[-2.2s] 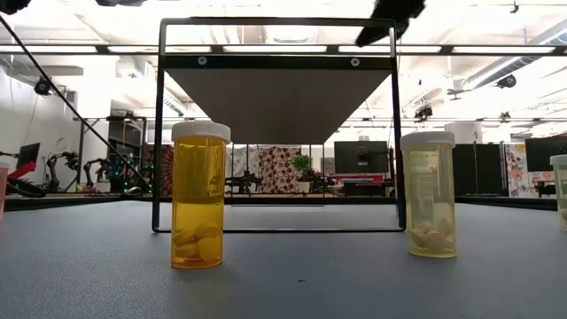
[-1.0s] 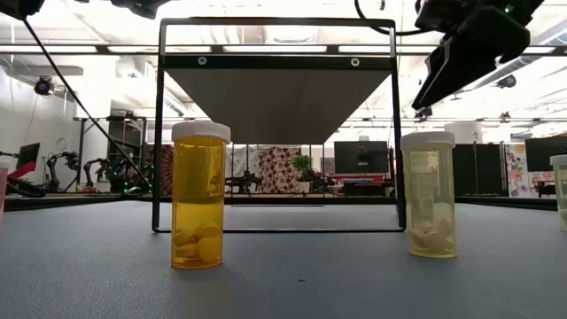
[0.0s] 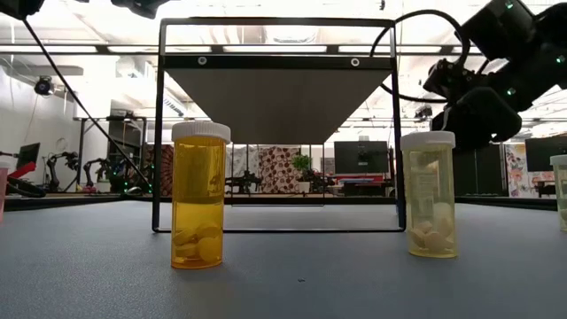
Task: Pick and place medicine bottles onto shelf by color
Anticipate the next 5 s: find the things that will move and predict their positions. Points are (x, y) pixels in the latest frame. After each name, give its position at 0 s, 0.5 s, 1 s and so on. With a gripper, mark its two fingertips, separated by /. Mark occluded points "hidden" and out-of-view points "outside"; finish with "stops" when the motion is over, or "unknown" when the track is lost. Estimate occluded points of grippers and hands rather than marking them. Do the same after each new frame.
white bottle with blue label: hidden (397, 186) (395, 186) (392, 185) (391, 184) (391, 184) (391, 184) (391, 184) (391, 184) (392, 171) (375, 138)
robot's right gripper: (398, 160)/(393, 160) (397, 160)/(395, 162) (391, 152)/(389, 154) (386, 145)/(384, 146) (383, 140)/(380, 142) (386, 147)/(384, 151) (386, 146)/(386, 152) (385, 149)/(384, 155) (373, 163)/(373, 165) (369, 152)/(370, 155) (357, 84)/(363, 89)

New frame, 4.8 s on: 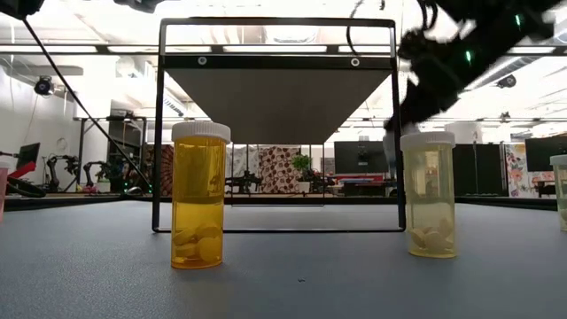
white bottle with blue label: (394, 151) (346, 118) (298, 86) (280, 74) hidden hidden hidden hidden hidden hidden hidden
robot's right gripper: (371, 126)/(375, 127) (319, 47)/(328, 56) (262, 55)/(276, 61) (254, 67)/(271, 72) (255, 58)/(278, 65) (268, 69)/(285, 76) (295, 101)/(297, 100) (296, 104)/(293, 100) (296, 105)/(294, 103) (295, 111)/(294, 112) (297, 105)/(296, 104)

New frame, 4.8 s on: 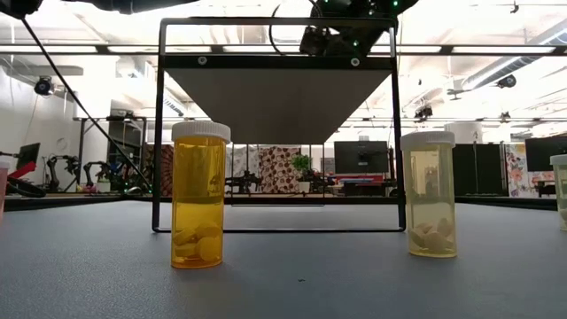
robot's left gripper: outside outside outside outside outside/(197, 0) outside/(197, 0) outside outside outside outside outside
robot's right gripper: (297, 106)/(295, 110) (286, 89)/(289, 93) (266, 90)/(282, 101) (264, 92)/(284, 101) (263, 106)/(284, 112) (266, 108)/(278, 112) (285, 25)/(285, 38) outside outside outside outside

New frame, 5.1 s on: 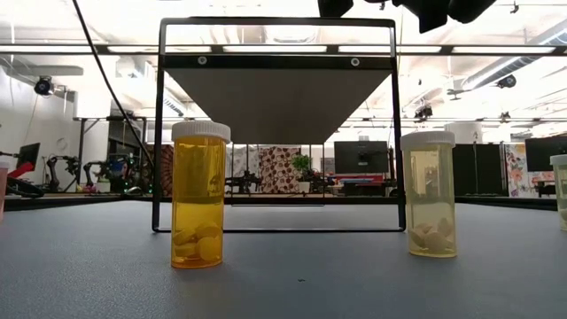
robot's left gripper: outside outside outside (261, 40)/(271, 40) (242, 59)/(249, 55) (244, 66)/(253, 62) (242, 59)/(250, 56) (225, 27)/(230, 24) (210, 19)/(215, 21) (200, 19)/(205, 20) (201, 20)/(205, 21)
robot's right gripper: outside outside outside (319, 25)/(320, 46) (313, 45)/(314, 65) (312, 47)/(314, 67) (311, 47)/(313, 66) (285, 46)/(288, 56) (265, 90)/(265, 90) (251, 100)/(251, 100) (247, 93)/(247, 93)

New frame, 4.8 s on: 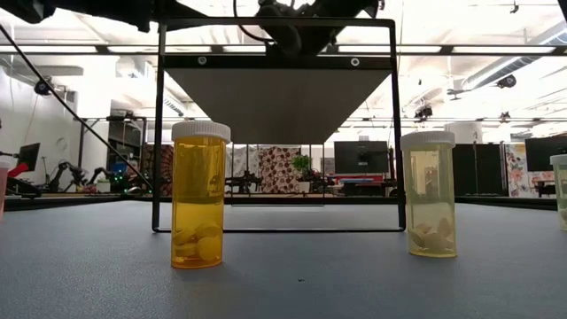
pale green pill bottle: (565, 193) (565, 193) (565, 193) (565, 193) (565, 193) (565, 193) (565, 193) (565, 180) (555, 125) (411, 37) (353, 43)
robot's right gripper: (247, 94)/(247, 94) (247, 93)/(247, 93) (281, 44)/(281, 44) (379, 15)/(379, 15) (487, 69)/(492, 75) (526, 117)/(529, 119) (541, 167)/(540, 163) (541, 168)/(540, 167) (522, 106)/(518, 108) (389, 33)/(393, 41) (337, 45)/(342, 51)

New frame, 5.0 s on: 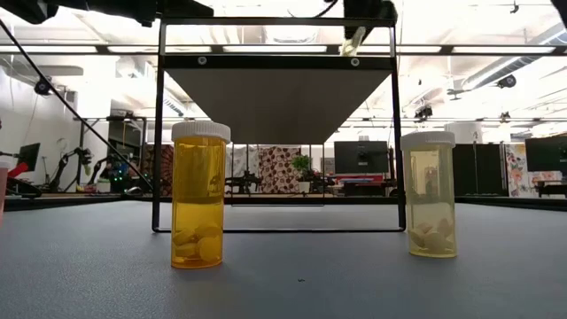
robot's right gripper: (337, 45)/(342, 51) (325, 66)/(329, 71) (317, 68)/(321, 72) (297, 77)/(301, 81) (296, 85)/(300, 89) (293, 90)/(300, 95) (294, 80)/(302, 86) (321, 82)/(323, 84) (305, 103)/(305, 103) (292, 108)/(292, 108) (277, 104)/(277, 104)

